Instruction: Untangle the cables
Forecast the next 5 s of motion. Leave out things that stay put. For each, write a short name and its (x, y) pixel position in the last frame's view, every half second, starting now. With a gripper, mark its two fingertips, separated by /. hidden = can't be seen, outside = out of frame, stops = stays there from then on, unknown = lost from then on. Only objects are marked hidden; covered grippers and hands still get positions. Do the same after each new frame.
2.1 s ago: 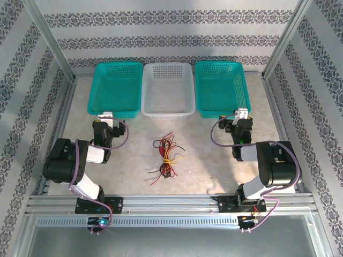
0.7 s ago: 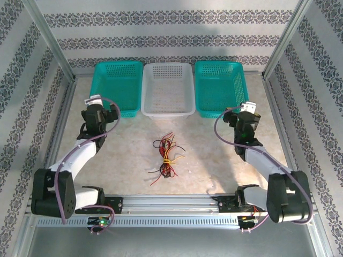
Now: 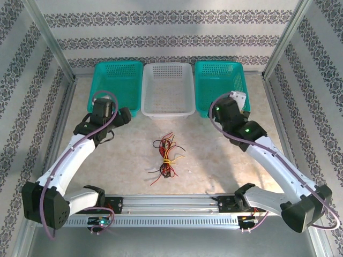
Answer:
tangled cable bundle: (167, 156) (167, 156) (167, 156) (165, 152) (159, 139) (155, 124) (152, 115) (151, 111) (150, 103) (152, 105) (153, 107)
yellow cable: (169, 157) (169, 157) (169, 157) (167, 154) (161, 142) (156, 126) (153, 116) (153, 112) (152, 103) (153, 105) (155, 107)
black cable: (168, 154) (168, 154) (168, 154) (167, 150) (162, 137) (158, 121) (155, 112) (155, 108) (155, 100) (156, 102) (157, 103)
red cable: (166, 155) (166, 155) (166, 155) (164, 152) (158, 141) (154, 126) (152, 117) (151, 113) (151, 106) (152, 107) (153, 109)
robot's left gripper: (109, 120)/(126, 114) (123, 128)/(137, 124) (123, 125)/(136, 120) (120, 127)/(133, 122) (138, 117)/(149, 113) (143, 111)/(153, 111) (152, 111)/(155, 110) (152, 110)/(153, 109) (152, 95)/(152, 94) (153, 97)/(152, 97) (154, 98)/(153, 98)
robot's right gripper: (218, 106)/(239, 112) (171, 133)/(190, 129) (160, 171)/(176, 167) (168, 167)/(169, 166) (165, 133)/(166, 132) (156, 129)/(158, 128) (155, 132)/(157, 131) (157, 127)/(174, 119) (184, 112)/(196, 116) (170, 100)/(173, 104) (165, 94)/(168, 97)

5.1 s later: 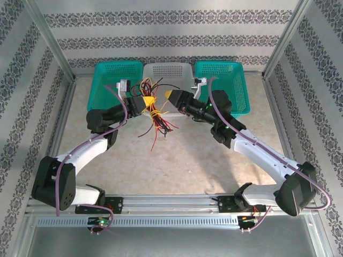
tangled cable bundle: (153, 108) (153, 108) (153, 108) (153, 109) (151, 94) (153, 75) (154, 81) (156, 93) (155, 100) (150, 89) (139, 78)
yellow cable: (155, 107) (155, 108) (155, 108) (155, 109) (152, 95) (156, 81) (159, 85) (161, 93) (161, 98) (154, 91) (142, 83)
black cable: (158, 104) (158, 104) (158, 105) (158, 106) (155, 90) (156, 70) (158, 76) (160, 89) (159, 96) (153, 86) (141, 73)
red cable: (154, 110) (154, 110) (154, 110) (154, 111) (152, 96) (154, 78) (156, 84) (158, 96) (157, 103) (151, 92) (141, 80)
robot's left gripper: (154, 98)/(153, 99) (155, 99)/(153, 99) (154, 99)/(153, 99) (155, 100)/(154, 101) (152, 87)/(151, 88) (150, 63)/(150, 63) (149, 75)/(150, 75) (151, 89)/(152, 89) (152, 95)/(152, 96) (148, 81)/(148, 82) (134, 66)/(134, 66)
robot's right gripper: (166, 94)/(168, 97) (166, 97)/(170, 101) (165, 99)/(167, 102) (166, 99)/(166, 99) (162, 99)/(162, 99) (160, 106)/(160, 106) (165, 107)/(165, 107) (176, 85)/(176, 85) (181, 74)/(181, 74) (176, 85)/(176, 85) (163, 97)/(163, 98)

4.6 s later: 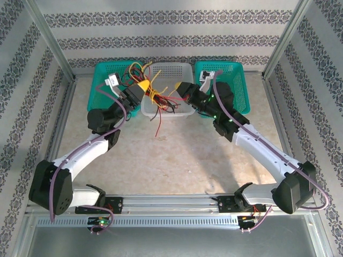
tangled cable bundle: (150, 89) (137, 76) (136, 81) (142, 89) (143, 89) (130, 80) (122, 82) (132, 100) (152, 124) (167, 132) (180, 138)
yellow cable: (154, 91) (140, 82) (139, 84) (150, 87) (156, 87) (144, 87) (158, 90) (195, 99) (224, 112) (227, 121) (225, 124)
black cable: (153, 86) (140, 71) (138, 76) (144, 85) (146, 85) (132, 75) (123, 77) (135, 96) (155, 121) (177, 132) (194, 140)
red cable: (151, 92) (139, 78) (138, 83) (144, 91) (145, 92) (133, 83) (126, 87) (134, 109) (148, 134) (160, 134) (169, 134)
robot's left gripper: (148, 81)/(147, 81) (134, 65)/(134, 66) (129, 71)/(130, 71) (132, 82)/(133, 82) (142, 87)/(142, 87) (126, 72)/(126, 72) (118, 79)/(119, 79) (102, 91)/(102, 91) (144, 113)/(145, 113) (167, 127)/(174, 127) (158, 110)/(171, 112)
robot's right gripper: (175, 86)/(175, 86) (163, 98)/(163, 98) (155, 105)/(155, 105) (182, 69)/(182, 69) (193, 53)/(193, 53) (180, 101)/(180, 101) (207, 89)/(207, 89) (275, 86)/(275, 86) (273, 78)/(273, 78) (262, 80)/(262, 80) (251, 76)/(251, 77)

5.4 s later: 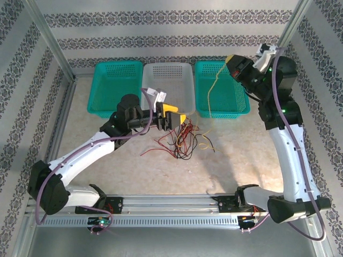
yellow cable: (211, 110) (197, 109) (194, 107) (187, 106) (145, 84) (117, 80) (114, 91) stops
black cable: (194, 140) (194, 140) (195, 140) (195, 140) (195, 140) (195, 140) (195, 140) (195, 140) (194, 139) (190, 133) (186, 126)
robot's left gripper: (178, 109)/(185, 116) (184, 100)/(190, 107) (186, 98)/(188, 99) (187, 93)/(187, 93) (128, 69)/(128, 69) (102, 66)/(102, 66) (102, 78)/(115, 73) (140, 95)/(153, 95) (140, 137)/(149, 137) (146, 135)/(155, 135) (164, 131)/(171, 134)
robot's right gripper: (228, 58)/(228, 58) (203, 55)/(203, 55) (197, 55)/(197, 55) (195, 56)/(196, 56) (211, 81)/(218, 88) (207, 115)/(213, 120) (201, 117)/(210, 122) (198, 136)/(211, 140) (192, 145)/(201, 148) (191, 142)/(191, 142) (186, 123)/(186, 123)

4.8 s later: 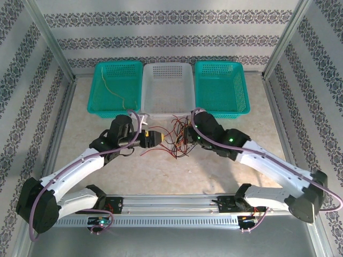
tangled cable bundle: (179, 137) (179, 137) (179, 137) (179, 137) (179, 137) (179, 137) (179, 137) (179, 137) (178, 138) (176, 141) (174, 144)
black cable: (188, 131) (183, 120) (180, 115) (176, 108) (162, 99) (162, 86) (167, 91) (172, 96) (175, 99) stops
robot's left gripper: (155, 135)/(163, 137) (170, 127)/(176, 133) (176, 124)/(181, 131) (184, 126)/(184, 126) (184, 107)/(184, 107) (170, 76)/(176, 74) (161, 88)/(171, 85) (150, 124)/(157, 122) (147, 132)/(153, 130) (157, 135)/(163, 134) (158, 131)/(166, 130)
robot's right gripper: (186, 132)/(186, 132) (184, 117)/(184, 117) (179, 112)/(179, 112) (177, 107)/(178, 107) (200, 109)/(212, 112) (208, 129)/(221, 132) (190, 127)/(204, 128) (191, 130)/(202, 133) (188, 141)/(188, 141) (192, 155)/(192, 155) (193, 146)/(193, 146)

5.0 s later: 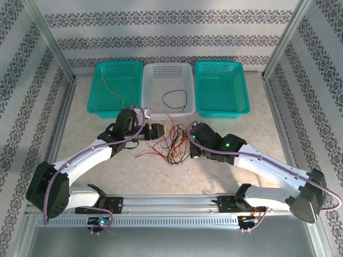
red cable: (165, 138) (165, 138) (166, 138) (166, 138) (166, 137) (166, 129) (166, 124) (168, 120) (172, 111) (177, 99) (180, 94)
robot's left gripper: (158, 130)/(166, 130) (159, 117)/(168, 116) (165, 119)/(172, 118) (169, 114)/(174, 113) (171, 115)/(171, 115) (166, 97)/(166, 97) (162, 97)/(162, 97) (161, 95)/(163, 96) (157, 118)/(166, 119) (163, 121)/(170, 121) (164, 120)/(171, 121)
robot's right gripper: (193, 146)/(194, 146) (194, 146)/(206, 145) (192, 141)/(203, 140) (197, 140)/(204, 140) (199, 139)/(203, 139) (182, 123)/(196, 121) (165, 111)/(178, 108) (173, 101)/(173, 101) (179, 87)/(180, 87) (186, 74)/(187, 74) (191, 67)/(191, 67)

